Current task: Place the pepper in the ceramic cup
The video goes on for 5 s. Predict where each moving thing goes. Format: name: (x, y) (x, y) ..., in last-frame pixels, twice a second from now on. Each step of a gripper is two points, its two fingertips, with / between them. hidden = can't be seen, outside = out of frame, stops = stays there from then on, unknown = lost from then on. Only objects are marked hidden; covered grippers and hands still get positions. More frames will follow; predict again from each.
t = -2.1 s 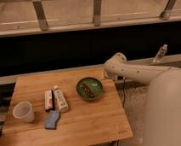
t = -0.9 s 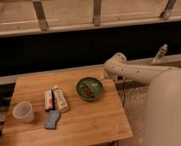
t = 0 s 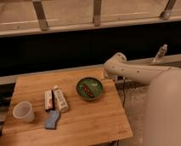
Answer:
red chili pepper: (88, 91) (88, 91) (88, 91) (88, 91) (88, 91) (88, 91) (89, 91) (92, 90) (91, 91) (92, 83) (88, 75)
robot's right gripper: (100, 80)/(114, 79) (93, 82)/(106, 80) (89, 83)/(102, 81) (89, 85)/(102, 82) (88, 84)/(101, 81) (85, 87)/(97, 84) (83, 90)/(95, 87) (86, 92)/(93, 90) (90, 91)/(91, 90) (92, 83)/(93, 83) (90, 76)/(91, 75)

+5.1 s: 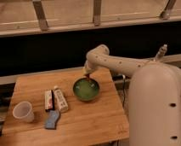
red chili pepper: (87, 74) (80, 72) (73, 71) (66, 70) (56, 71) (47, 72) (41, 73) (37, 74) (24, 82) (22, 87) (23, 92)
robot's right gripper: (87, 74)/(88, 74) (70, 69)/(71, 69) (71, 69)/(72, 69) (66, 69)/(67, 68) (56, 65)/(57, 64) (43, 70)/(44, 69) (39, 71)/(39, 71) (35, 73)/(36, 72) (18, 82)/(18, 81) (17, 86)/(18, 85) (16, 93)/(17, 92)

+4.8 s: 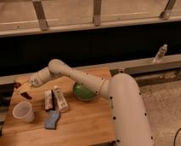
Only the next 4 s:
red chili pepper: (23, 91) (22, 94) (20, 95) (19, 98) stops
robot's right gripper: (17, 90)/(18, 90) (15, 95)/(15, 94) (12, 96)/(13, 95) (10, 100)/(11, 99) (10, 100)/(11, 99) (10, 100)/(11, 99) (10, 100)/(11, 99) (7, 104)/(13, 97) (7, 105)/(16, 95)

